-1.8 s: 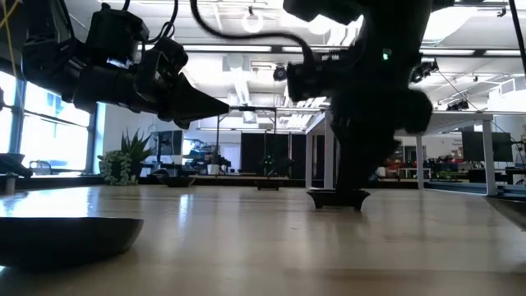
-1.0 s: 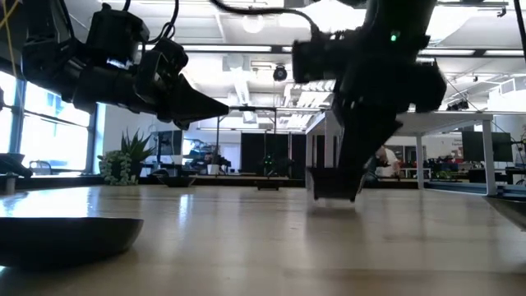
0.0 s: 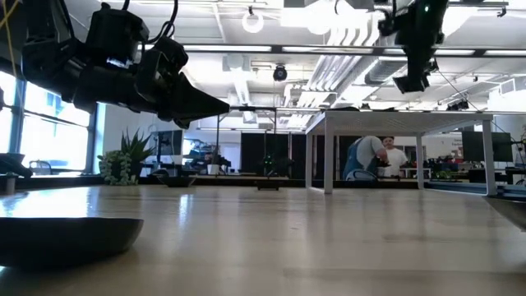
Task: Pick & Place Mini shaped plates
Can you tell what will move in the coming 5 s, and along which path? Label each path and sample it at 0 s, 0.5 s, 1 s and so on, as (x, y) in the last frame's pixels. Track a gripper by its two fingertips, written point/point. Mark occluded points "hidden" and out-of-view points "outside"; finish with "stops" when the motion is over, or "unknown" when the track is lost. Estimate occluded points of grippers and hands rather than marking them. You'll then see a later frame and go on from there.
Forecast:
black square footed mini plate: (411, 84) (415, 93) (419, 102) (423, 111) stops
robot's right gripper: (411, 82)/(411, 82) (413, 96)/(413, 96) (414, 108)/(414, 108) (414, 109)/(415, 108) (409, 100)/(410, 99) (390, 87)/(390, 87) (392, 77)/(392, 77) (478, 107)/(472, 120) outside outside (465, 120)/(465, 120)

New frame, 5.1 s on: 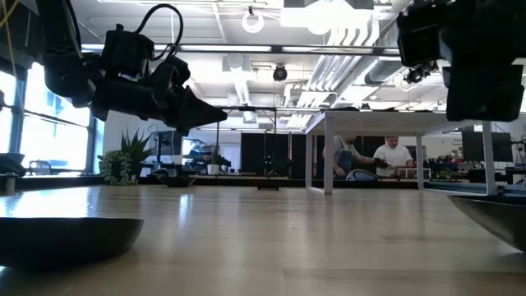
black oval mini dish: (516, 220) (516, 220) (517, 220) (477, 145) (409, 171) (394, 190) (394, 192) (394, 192) (391, 187) (361, 113) (342, 74)
robot's right gripper: (457, 117)/(457, 118) outside/(524, 209) outside (490, 135)/(490, 135) (405, 175)/(405, 175) (389, 160)/(393, 162) (412, 158)/(409, 159) (394, 195)/(392, 191) (392, 195)/(392, 194) (353, 103)/(354, 103) (325, 52)/(325, 52)

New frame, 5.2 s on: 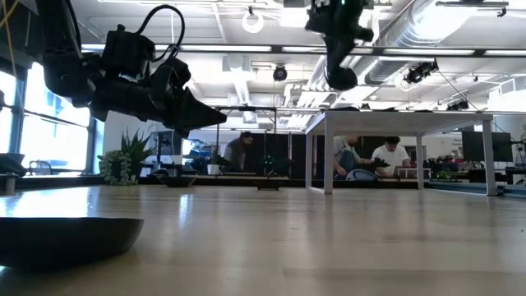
black oval mini dish: (342, 79) (344, 101) (342, 106) stops
robot's left gripper: (225, 118)/(225, 117) (225, 118)/(225, 117) (225, 117)/(225, 117) (225, 117)/(225, 117) (223, 120)/(223, 120) (225, 135)/(225, 135) (239, 145)/(239, 145) (236, 134)/(239, 133) (232, 155)/(240, 150) (247, 162)/(255, 157) (248, 175)/(257, 171)
robot's right gripper: (330, 71)/(330, 71) (334, 96)/(334, 96) (330, 100)/(334, 99) (330, 92)/(333, 92) (313, 85)/(314, 85) (339, 54)/(339, 54) (352, 62)/(352, 62) (353, 57)/(353, 57) stops

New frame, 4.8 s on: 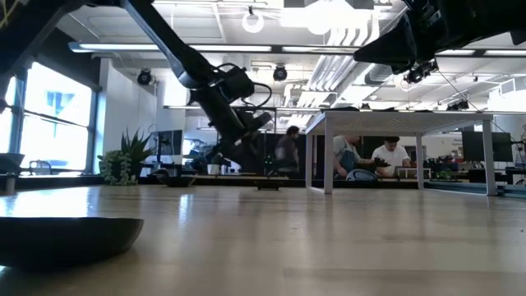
robot's left gripper: (250, 170)/(259, 165) (246, 177)/(255, 173) (245, 177)/(254, 174) (243, 181)/(251, 178) (237, 179)/(238, 178) (246, 154)/(246, 154) (245, 160)/(249, 158) (255, 153)/(259, 151) (263, 162)/(263, 162) (254, 172)/(254, 172) (251, 175)/(251, 175)

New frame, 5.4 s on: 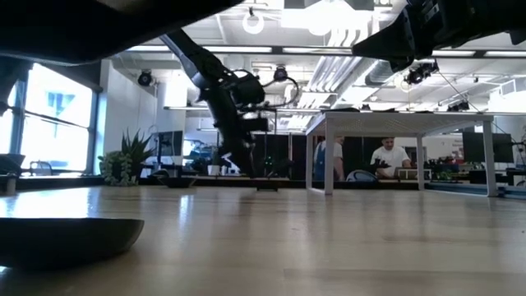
black square mini plate: (266, 185) (293, 186) (293, 186) (293, 186) (293, 186) (293, 186) (293, 186) (293, 186) (289, 187) (278, 187) (275, 187)
robot's left gripper: (251, 176)/(251, 176) (244, 179)/(244, 179) (270, 153)/(270, 153) (261, 159)/(261, 159) (230, 121)/(230, 121) (196, 89)/(196, 89) (186, 91)/(186, 91) (186, 92)/(186, 92) (186, 93)/(186, 93) (186, 93)/(186, 93) (185, 97)/(185, 97)
robot's right gripper: (351, 50)/(351, 50) (351, 48)/(351, 48) (350, 48)/(350, 48) (351, 56)/(351, 56) (316, 52)/(316, 52) (271, 93)/(272, 93) (281, 145)/(280, 144) (286, 171)/(286, 171) (285, 182)/(285, 182) (260, 159)/(261, 159) (258, 154)/(273, 157)

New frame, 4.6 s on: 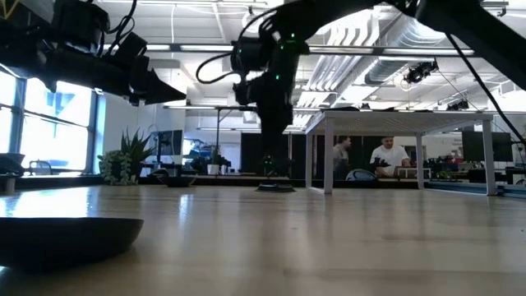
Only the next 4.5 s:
black square mini plate: (275, 187) (275, 187) (275, 187) (275, 187) (275, 187) (275, 187) (273, 187) (265, 167) (258, 146) (251, 129)
robot's right gripper: (265, 150)/(267, 151) (260, 159)/(278, 161) (262, 175)/(281, 178) (263, 184)/(282, 184) (263, 184)/(282, 184) (263, 184)/(282, 184) (257, 186)/(278, 188) (258, 188)/(275, 189) (254, 168)/(269, 172) (236, 105)/(250, 116)

